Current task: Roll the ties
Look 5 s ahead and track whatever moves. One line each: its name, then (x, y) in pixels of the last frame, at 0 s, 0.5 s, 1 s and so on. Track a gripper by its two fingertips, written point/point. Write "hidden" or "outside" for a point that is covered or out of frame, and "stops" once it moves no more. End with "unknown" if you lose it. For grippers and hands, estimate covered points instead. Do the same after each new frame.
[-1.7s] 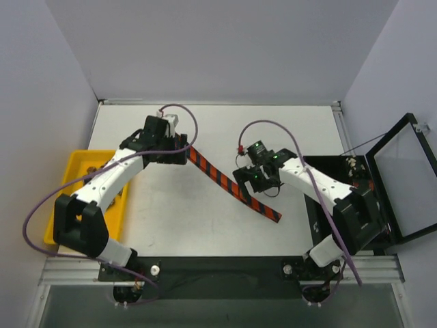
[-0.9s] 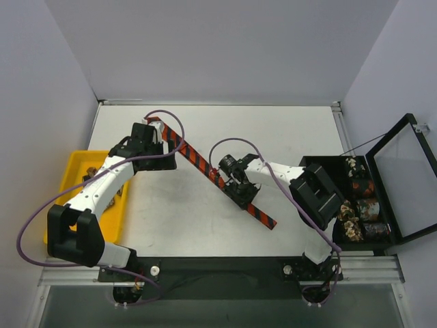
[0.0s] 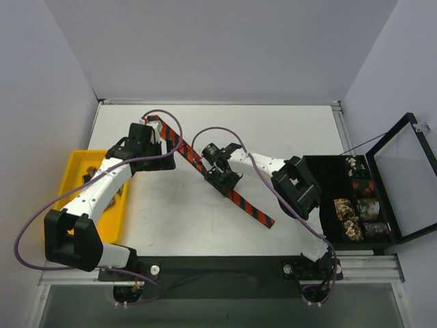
left gripper: (169, 141)/(158, 142) (168, 142)/(157, 143) (173, 144)/(161, 146) (195, 150)/(183, 152) (235, 162)/(228, 163) (236, 179)/(229, 178) (235, 190)/(228, 188) (235, 190)/(228, 187) (232, 166)/(224, 166) (219, 147)/(212, 149) (206, 147)/(199, 149)
right gripper: (224, 195)/(230, 189) (217, 186)/(223, 181) (216, 179)/(223, 173) (234, 189)/(242, 182) (264, 218)/(268, 213) (265, 218)/(268, 214) (267, 218)/(270, 214) (270, 218)/(273, 213) (260, 210)/(269, 208) (247, 205)/(257, 202) (238, 205)/(245, 201)

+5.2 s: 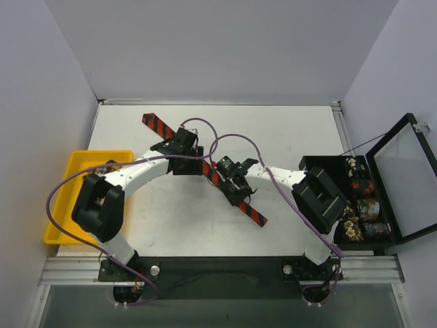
left gripper: (201, 147)/(194, 149) (222, 173)/(214, 172) (231, 188)/(224, 185) (231, 191)/(225, 189) stops
right gripper: (234, 205)/(241, 200) (247, 208)/(255, 206) (257, 216)/(263, 213) (260, 221)/(264, 216) (259, 220)/(263, 217) (261, 218)/(264, 216) (259, 212)/(262, 211) (250, 202)/(254, 203) (242, 194)/(245, 196) (248, 199)/(251, 201) (263, 211)/(266, 212)

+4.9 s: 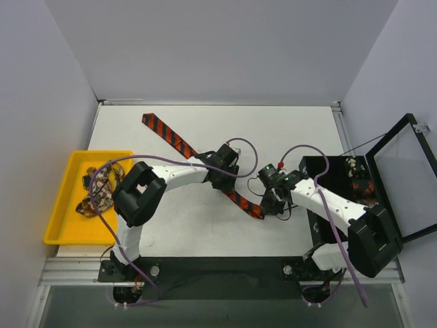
orange and navy striped tie: (197, 161) (197, 161) (197, 160) (195, 159) (195, 159) (195, 159) (194, 160) (193, 160) (192, 160) (191, 159) (188, 157)
left gripper: (231, 191)/(222, 189) (231, 191)/(221, 189) (229, 191)/(221, 190) (229, 191)/(221, 190) (229, 192)/(220, 191) (228, 193)/(219, 191) (227, 195)/(218, 194) (225, 196)/(216, 195) (222, 196)/(212, 195) (221, 196)/(212, 195) (219, 194)/(209, 193)
right gripper: (263, 211)/(266, 213) (263, 209)/(266, 210) (256, 202)/(260, 204) (247, 198)/(251, 200) (242, 196)/(246, 198) (237, 192)/(241, 196) (235, 195)/(239, 197) (234, 195)/(238, 197) (230, 198)/(234, 200) (227, 199)/(231, 202) (224, 201)/(229, 205)

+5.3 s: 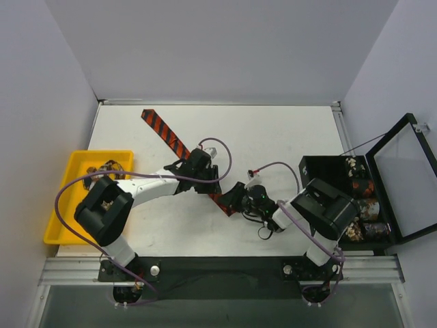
orange and navy striped tie: (186, 156) (186, 156) (189, 157) (192, 158) (192, 158) (192, 158) (191, 159) (191, 159) (191, 159) (195, 161) (207, 170)
left gripper: (217, 193)/(208, 192) (214, 194)/(204, 193) (213, 193)/(205, 191) (214, 190)/(207, 187) (222, 188)/(215, 186) (229, 193)/(221, 191) (232, 198)/(225, 196) (231, 199)/(224, 197) (232, 199)/(225, 197) (233, 195)/(225, 193) (226, 179)/(216, 178)
right gripper: (222, 202)/(228, 207) (220, 201)/(227, 207) (221, 200)/(230, 208) (225, 199)/(236, 206) (236, 202)/(246, 207) (241, 207)/(249, 211) (243, 209)/(248, 213) (240, 207)/(244, 211) (242, 205)/(246, 208) (251, 201)/(254, 204) (268, 201)/(272, 202)

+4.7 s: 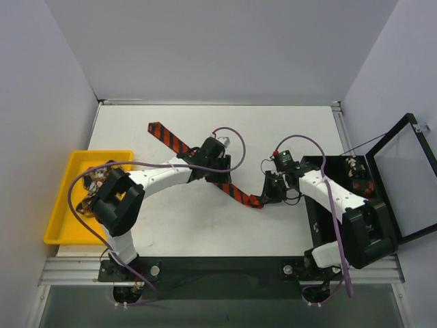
orange and navy striped tie: (203, 166) (211, 173) (214, 174) (215, 174) (216, 173) (217, 172) (215, 173) (212, 174) (208, 176) (206, 177) (205, 178)
left gripper: (227, 182)/(218, 181) (224, 176)/(215, 175) (221, 176)/(213, 176) (220, 176)/(212, 177) (218, 171)/(208, 172) (213, 162)/(203, 163) (204, 158)/(192, 160) (190, 160)/(179, 161) (176, 161)/(165, 163) (170, 163)/(158, 167) (169, 167)/(156, 172)
right gripper: (262, 200)/(266, 201) (273, 203)/(277, 203) (279, 209)/(282, 210) (281, 212)/(284, 213) (282, 208)/(286, 209) (284, 201)/(288, 202) (284, 196)/(289, 196) (283, 191)/(287, 191) (281, 187)/(285, 187) (278, 184)/(282, 184) (272, 184)/(276, 183)

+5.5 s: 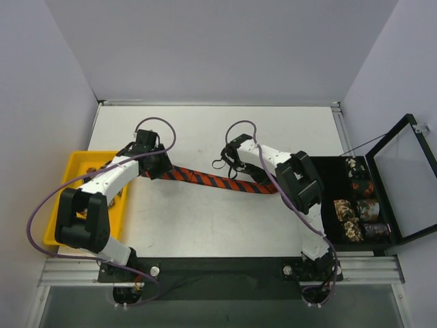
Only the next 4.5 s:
left gripper: (169, 171)/(154, 178) (169, 171)/(154, 178) (169, 171)/(154, 179) (169, 172)/(155, 180) (180, 167)/(164, 173) (184, 167)/(170, 170) stops
right gripper: (266, 184)/(270, 182) (256, 187)/(261, 184) (251, 187)/(256, 184) (251, 188)/(257, 186) (251, 187)/(258, 186) (252, 187)/(260, 187) (252, 184)/(261, 184) (252, 180)/(262, 181) (253, 178)/(263, 179) (259, 183)/(268, 183)

